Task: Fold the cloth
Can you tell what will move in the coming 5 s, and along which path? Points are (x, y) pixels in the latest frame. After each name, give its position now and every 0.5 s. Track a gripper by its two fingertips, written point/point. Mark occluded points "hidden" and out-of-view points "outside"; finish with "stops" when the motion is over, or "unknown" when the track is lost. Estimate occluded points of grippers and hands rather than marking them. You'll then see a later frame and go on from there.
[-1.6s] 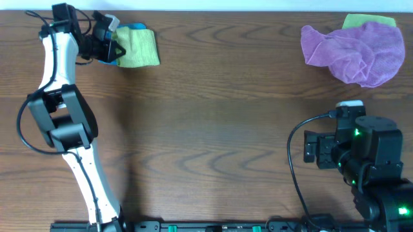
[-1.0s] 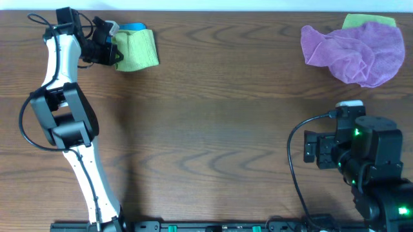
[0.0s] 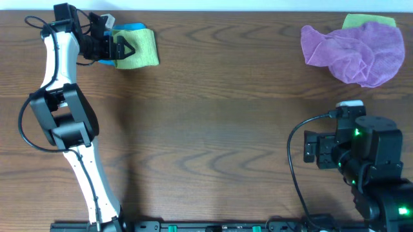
robot's left gripper: (115, 53)/(134, 52) (103, 53)/(126, 51) (104, 54)/(126, 52) (105, 59)/(128, 55) (115, 52)/(137, 49) (116, 51)/(132, 48) (124, 51)/(125, 51) (118, 53)/(118, 53) (101, 55)/(125, 52) (93, 36)/(120, 34) (84, 35)/(113, 31)

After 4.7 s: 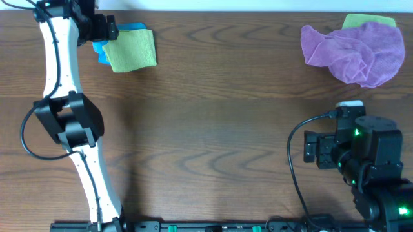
robot's left gripper: (90, 37)/(117, 34) (82, 31)/(114, 28) (93, 41)/(135, 49) (38, 85)/(97, 90) (24, 93)/(86, 93) outside/(61, 139) outside/(62, 213) (31, 205)/(80, 190) (45, 172)/(87, 156) (77, 146)/(112, 136) (95, 146)/(127, 140)

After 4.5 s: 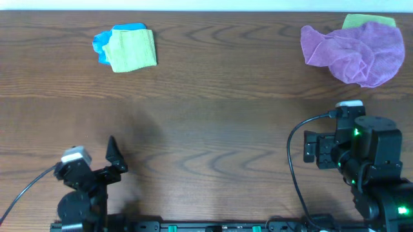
robot's left gripper: (77, 146)/(112, 136) (95, 146)/(127, 140) (96, 146)/(127, 139) (90, 146)/(123, 139) stops
robot's right gripper: (301, 134)/(342, 132) (301, 134)/(342, 132) (301, 134)/(342, 132) (301, 134)/(342, 132) (301, 134)/(342, 132) (301, 134)/(342, 132) (308, 131)/(352, 128) (303, 154)/(346, 148) (281, 152)/(315, 143) (275, 156)/(308, 148) (275, 157)/(307, 148)

